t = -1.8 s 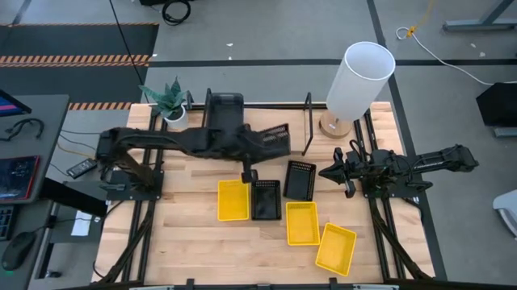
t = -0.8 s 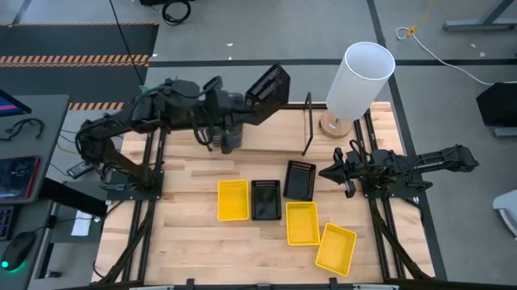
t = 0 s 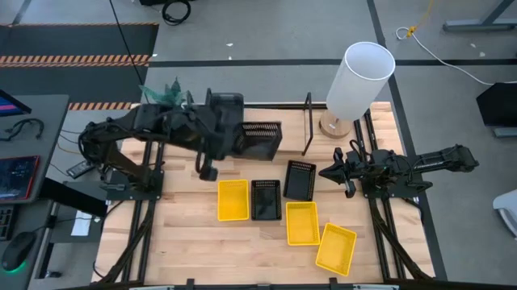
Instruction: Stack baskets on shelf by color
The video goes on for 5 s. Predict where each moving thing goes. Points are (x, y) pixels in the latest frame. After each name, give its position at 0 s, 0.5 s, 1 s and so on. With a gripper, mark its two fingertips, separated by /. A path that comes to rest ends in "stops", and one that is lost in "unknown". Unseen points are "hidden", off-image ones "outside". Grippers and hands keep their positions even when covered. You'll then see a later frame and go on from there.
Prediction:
black slotted basket: (258, 141) (266, 157) (271, 177) (270, 185) (268, 191) (266, 194) (265, 196) (264, 199) stops
robot's left gripper: (241, 151)/(241, 152) (248, 163)/(248, 163) (255, 176)/(254, 177) (257, 183)/(256, 184) (254, 189)/(253, 189) (252, 194)/(252, 194) (253, 193)/(252, 194) (252, 198)/(251, 198) (254, 197)/(249, 199) (271, 190)/(268, 193) (292, 168)/(293, 169)

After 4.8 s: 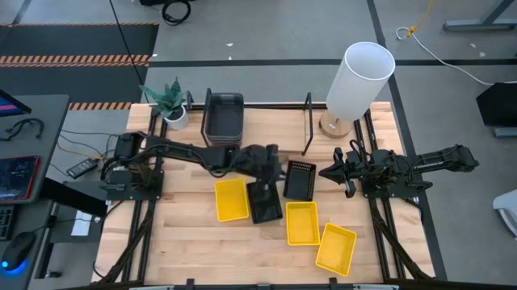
black slotted basket: (300, 180) (300, 180) (300, 180) (297, 180) (294, 178) (281, 193) (268, 199) (259, 200) (265, 200) (264, 200) (261, 201)
robot's left gripper: (288, 176)/(288, 179) (295, 170)/(295, 170) (284, 171)/(293, 175) (285, 170)/(287, 171) (292, 163)/(292, 163) (274, 175)/(275, 176) (258, 195)/(259, 195) (240, 196)/(241, 196) (249, 197)/(251, 196) (242, 204)/(253, 205) (264, 214)/(270, 220)

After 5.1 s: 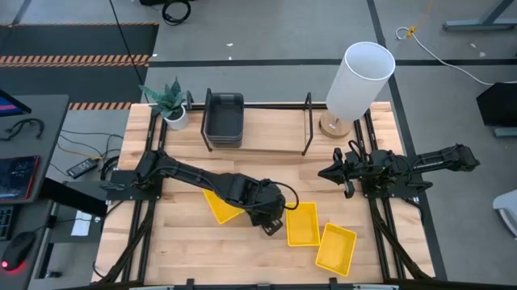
black slotted basket: hidden (261, 202) (261, 202) (261, 201) (267, 188) (269, 142) hidden hidden hidden hidden (257, 130)
black slotted basket: hidden (261, 202) (261, 202) (261, 201) (267, 188) (269, 142) hidden hidden hidden hidden (257, 130)
black slotted basket: (261, 201) (261, 201) (261, 201) (261, 200) (267, 188) (269, 141) (255, 126) (256, 128) stops
robot's left gripper: (265, 210)/(271, 218) (268, 212)/(275, 227) (267, 211)/(273, 223) (265, 217)/(267, 221) (271, 207)/(271, 207) (274, 159)/(274, 160) (257, 145)/(257, 145) (255, 146)/(256, 152) (259, 146)/(261, 153) (287, 164)/(288, 169) (282, 182)/(282, 183)
robot's right gripper: (318, 174)/(318, 173) (318, 174)/(318, 173) (318, 174)/(318, 173) (318, 174)/(318, 173) (318, 174)/(318, 173) (318, 174)/(318, 173) (318, 174)/(318, 173) (318, 174)/(318, 173) (318, 174)/(318, 173) (318, 174)/(318, 173) (322, 153)/(321, 153)

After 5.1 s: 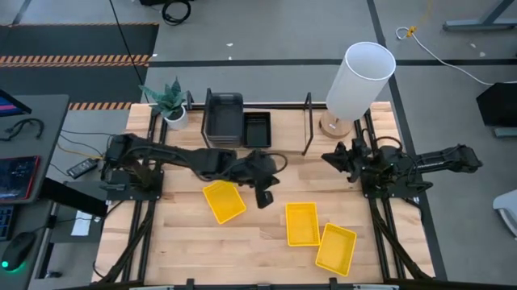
robot's left gripper: (279, 181)/(279, 181) (260, 184)/(260, 184) (233, 180)/(233, 180) (208, 165)/(208, 165) (198, 161)/(198, 161) (198, 166)/(198, 166) (199, 167)/(199, 168) (202, 181)/(202, 181) stops
robot's right gripper: (321, 155)/(321, 155) (322, 144)/(321, 144) (317, 148)/(317, 148) (310, 147)/(310, 147) (287, 180)/(287, 179) (284, 195)/(285, 194) (288, 200)/(288, 200) (300, 206)/(300, 202) (318, 212)/(320, 203) (337, 227)/(339, 218) (340, 234)/(342, 226)

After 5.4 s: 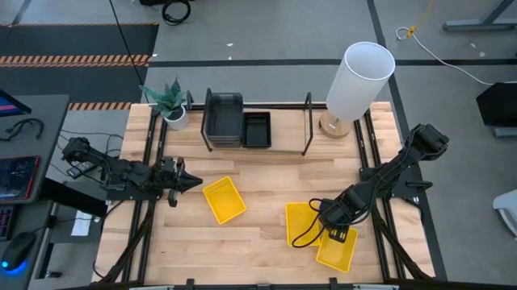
yellow basket: (337, 246) (340, 244) (346, 235) (345, 226) (336, 219) (322, 217) (303, 220) (309, 222) (307, 224) (303, 226) (300, 225)
robot's right gripper: (339, 229)/(341, 222) (341, 227)/(341, 226) (346, 218)/(346, 218) (344, 210)/(344, 209) (339, 206)/(339, 206) (325, 198)/(325, 197) (303, 202)/(303, 202) (306, 205)/(306, 205) (302, 207)/(302, 207) (299, 213)/(298, 210) (298, 215)/(298, 207)

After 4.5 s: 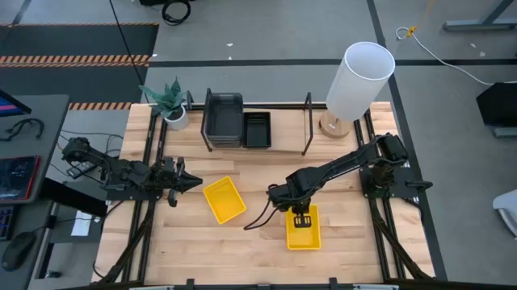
yellow basket: (224, 200) (224, 200) (224, 200) (224, 200) (224, 200) (224, 200) (225, 201) (228, 201) (233, 200) (236, 197) (260, 195)
robot's right gripper: (299, 212)/(299, 210) (299, 215)/(299, 208) (268, 207)/(268, 199) (239, 221)/(239, 214) (225, 226)/(223, 218) (231, 226)/(228, 217) (240, 225)/(236, 217) (241, 220)/(240, 217) (246, 219)/(245, 218) (246, 215)/(245, 215) (267, 215)/(267, 214)

